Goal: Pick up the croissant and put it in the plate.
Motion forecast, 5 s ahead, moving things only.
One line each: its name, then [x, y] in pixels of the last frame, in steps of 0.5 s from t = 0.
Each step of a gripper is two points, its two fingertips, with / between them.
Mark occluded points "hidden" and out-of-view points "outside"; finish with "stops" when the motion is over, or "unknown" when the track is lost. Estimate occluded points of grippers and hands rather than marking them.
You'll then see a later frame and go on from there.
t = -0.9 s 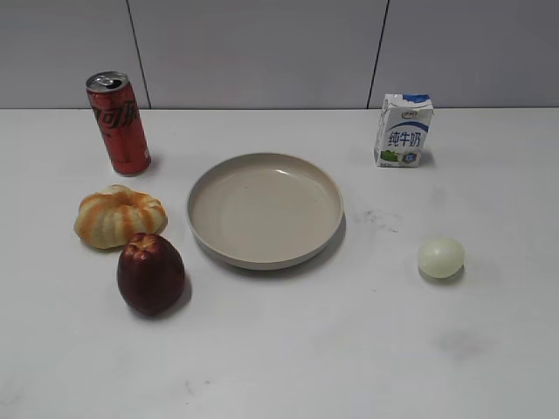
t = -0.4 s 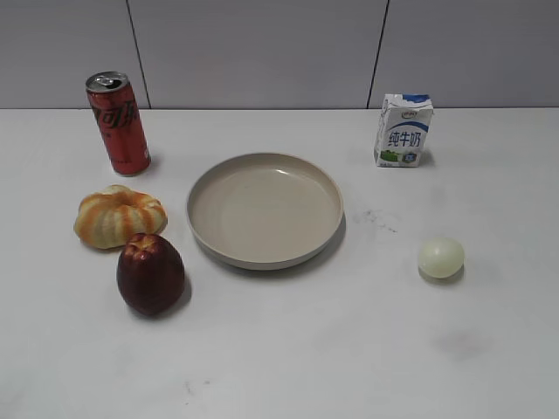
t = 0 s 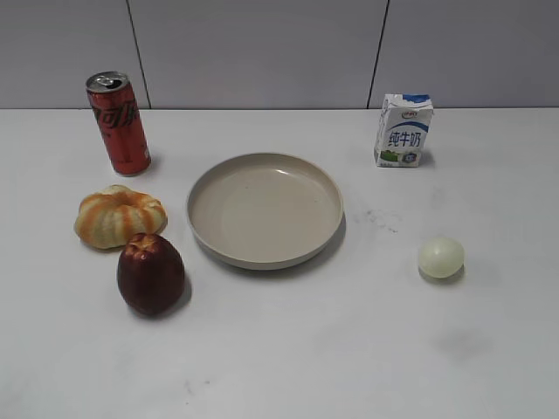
orange-striped croissant: [120, 216] [120, 216] [120, 216] [121, 212] [123, 206] [150, 195] [202, 175] [254, 154] [258, 175] [259, 196] [260, 206]
robot's left gripper: outside outside [47, 202]/[99, 194] [78, 237]/[125, 228] [91, 230]/[130, 221] [107, 220]/[119, 217] [105, 157]/[117, 154] [232, 157]/[244, 157] [238, 206]/[278, 209] [237, 167]/[283, 175] [142, 88]/[192, 104]

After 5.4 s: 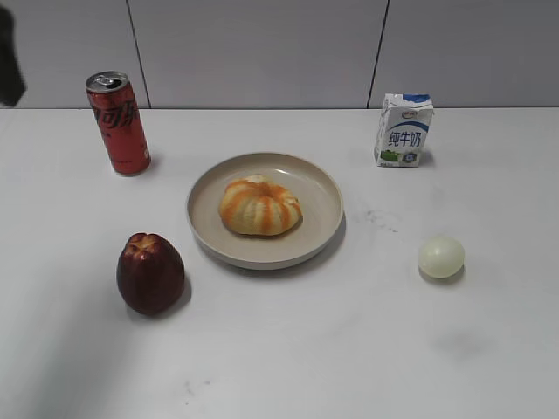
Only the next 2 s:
robot's left gripper: outside/[12, 107] outside outside outside outside

